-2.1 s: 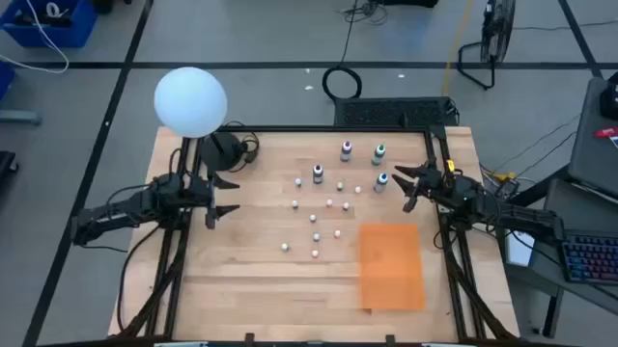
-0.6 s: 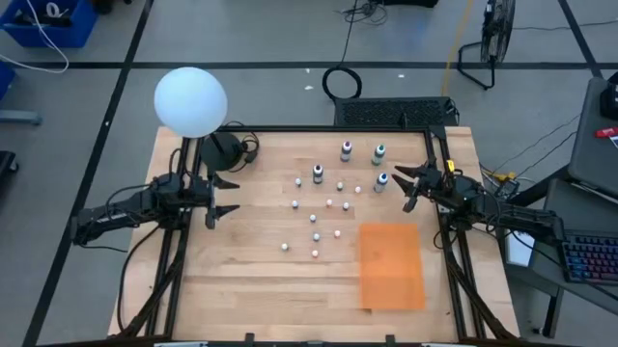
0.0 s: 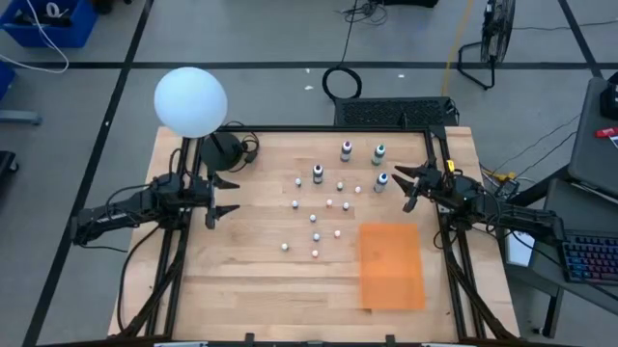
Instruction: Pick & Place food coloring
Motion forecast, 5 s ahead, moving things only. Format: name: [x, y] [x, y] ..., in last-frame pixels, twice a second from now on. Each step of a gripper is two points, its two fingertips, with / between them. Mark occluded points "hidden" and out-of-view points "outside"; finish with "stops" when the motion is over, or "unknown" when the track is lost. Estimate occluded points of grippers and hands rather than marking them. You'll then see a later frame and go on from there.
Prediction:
robot's right gripper: [392, 173]/[395, 167] [392, 173]/[395, 167] [392, 173]/[395, 167] [392, 173]/[395, 167] [392, 173]/[395, 167] [398, 166]/[400, 161] [396, 167]/[399, 161] [385, 170]/[394, 158] [380, 179]/[388, 166] stops

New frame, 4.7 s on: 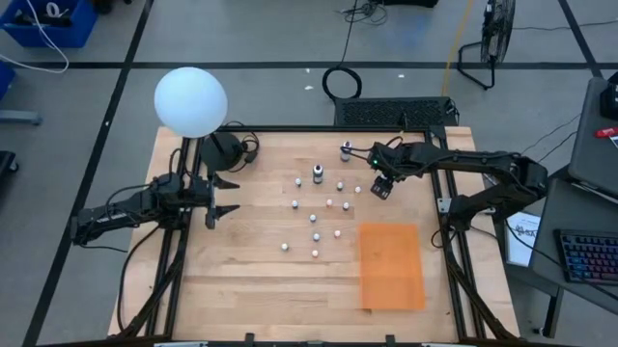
blue food coloring bottle: hidden hidden hidden [403, 217] [401, 233] hidden hidden hidden hidden hidden [409, 228]
robot's right gripper: [380, 180]/[388, 168] [381, 178]/[387, 169] [386, 178]/[388, 173] [403, 204]/[405, 198] [403, 235]/[404, 229] [404, 232]/[406, 226] [411, 230]/[414, 224] [405, 236]/[413, 221] [403, 230]/[412, 217] [398, 222]/[406, 208] [358, 193]/[362, 176]

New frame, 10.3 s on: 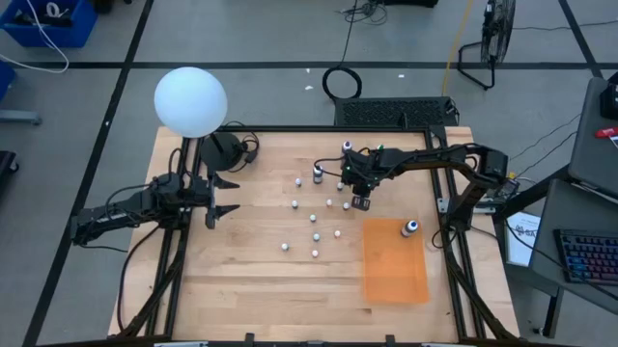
robot's right gripper: [354, 190]/[354, 188] [361, 199]/[362, 197] [389, 239]/[390, 236] [391, 281]/[391, 278] [390, 281]/[389, 278] [388, 288]/[387, 278] [390, 285]/[391, 273] [372, 232]/[372, 219] [377, 157]/[383, 147] [372, 151]/[378, 142] [373, 152]/[378, 143]

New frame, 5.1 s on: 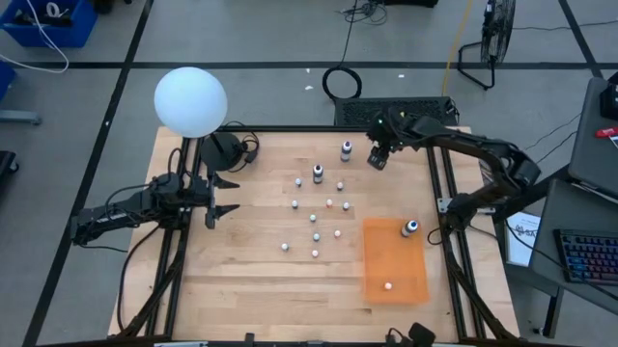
green food coloring bottle: hidden [379, 154] hidden [379, 154] [379, 154] hidden hidden hidden [374, 155] [374, 187] [374, 219]
robot's right gripper: [372, 149]/[378, 140] [380, 148]/[386, 139] [378, 150]/[384, 142] [375, 154]/[381, 145] [377, 152]/[383, 144] [376, 153]/[382, 145] [375, 152]/[381, 144] [376, 151]/[380, 146] [372, 153]/[375, 147] [377, 174]/[379, 167] [378, 221]/[378, 214]

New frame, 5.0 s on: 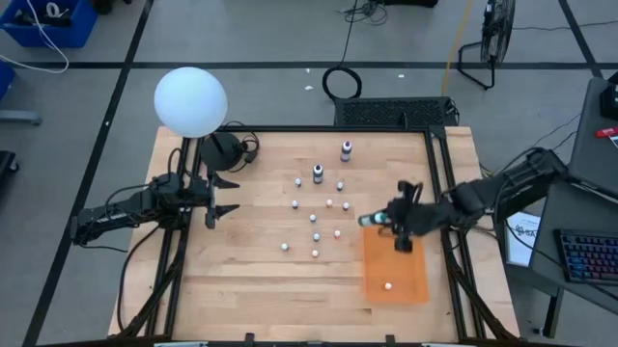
green food coloring bottle: [374, 219] [380, 252] hidden hidden hidden hidden hidden [399, 227] stops
robot's right gripper: [378, 221]/[378, 214] [382, 252]/[382, 245] [401, 244]/[402, 237] [404, 238]/[405, 232] [400, 230]/[402, 224] [401, 229]/[402, 223] [397, 234]/[401, 221] [400, 227]/[405, 215] [390, 218]/[393, 206] [352, 182]/[354, 168] [338, 183]/[340, 171]

